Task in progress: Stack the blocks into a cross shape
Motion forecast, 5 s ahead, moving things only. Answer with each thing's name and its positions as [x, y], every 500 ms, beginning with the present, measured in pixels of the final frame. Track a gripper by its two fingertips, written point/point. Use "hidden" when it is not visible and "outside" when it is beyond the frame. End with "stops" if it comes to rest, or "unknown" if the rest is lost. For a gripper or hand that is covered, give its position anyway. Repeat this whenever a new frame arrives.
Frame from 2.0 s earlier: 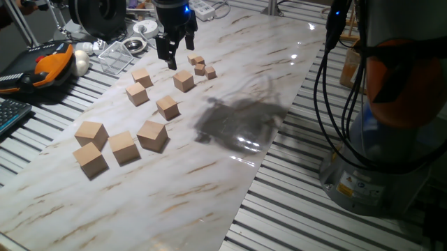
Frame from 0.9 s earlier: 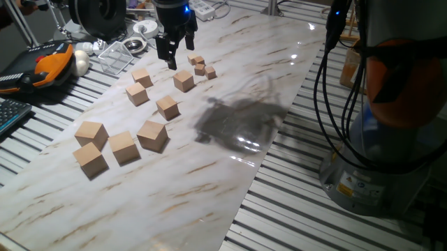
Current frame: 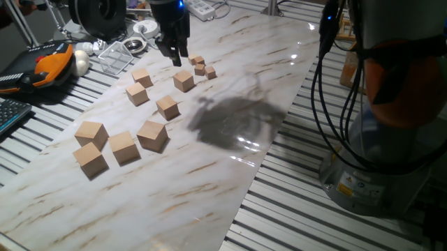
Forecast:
gripper: [177, 64]/[184, 55] [173, 71]/[173, 70] [165, 90]/[165, 90] [164, 97]/[164, 97] [164, 101]/[164, 101] [162, 103]/[162, 103] [161, 108]/[161, 108] [158, 109]/[158, 109] [159, 111]/[159, 111] [161, 114]/[161, 114] [161, 114]/[161, 114]

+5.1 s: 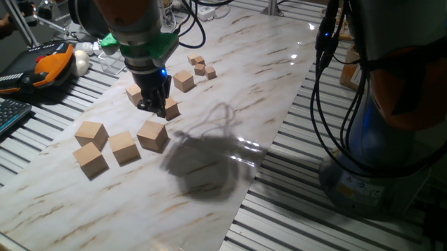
gripper: [161, 114]/[161, 114] [161, 114]/[161, 114] [160, 114]/[160, 114] [153, 120]/[153, 120] [150, 123]/[150, 123] [148, 125]/[148, 125] [148, 125]/[148, 125] [148, 125]/[148, 125] [148, 125]/[148, 125] [146, 126]/[147, 125] [142, 130]/[151, 119]

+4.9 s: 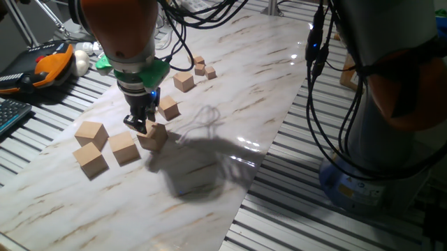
gripper: [143, 130]/[150, 120] [139, 132]/[153, 114] [138, 134]/[153, 112] [139, 137]/[154, 116] [140, 141]/[156, 119] [141, 141]/[156, 120] [144, 139]/[154, 125] [146, 138]/[155, 124] stops

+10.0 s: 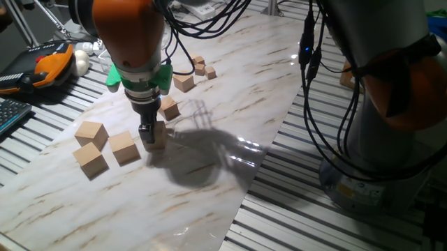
gripper: [149, 140]/[152, 125] [149, 140]/[152, 125] [148, 139]/[152, 121] [143, 132]/[151, 111] [141, 132]/[150, 116] [143, 128]/[148, 121] [145, 124]/[145, 124] stops

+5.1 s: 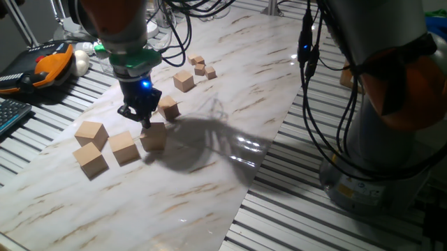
gripper: [145, 125]/[145, 125] [131, 128]/[131, 128] [122, 136]/[122, 136] [115, 142]/[115, 142] [112, 145]/[112, 145] [112, 145]/[112, 145] [112, 145]/[112, 145] [99, 146]/[99, 146] [90, 149]/[90, 149] [84, 152]/[93, 148] [75, 155]/[97, 145]

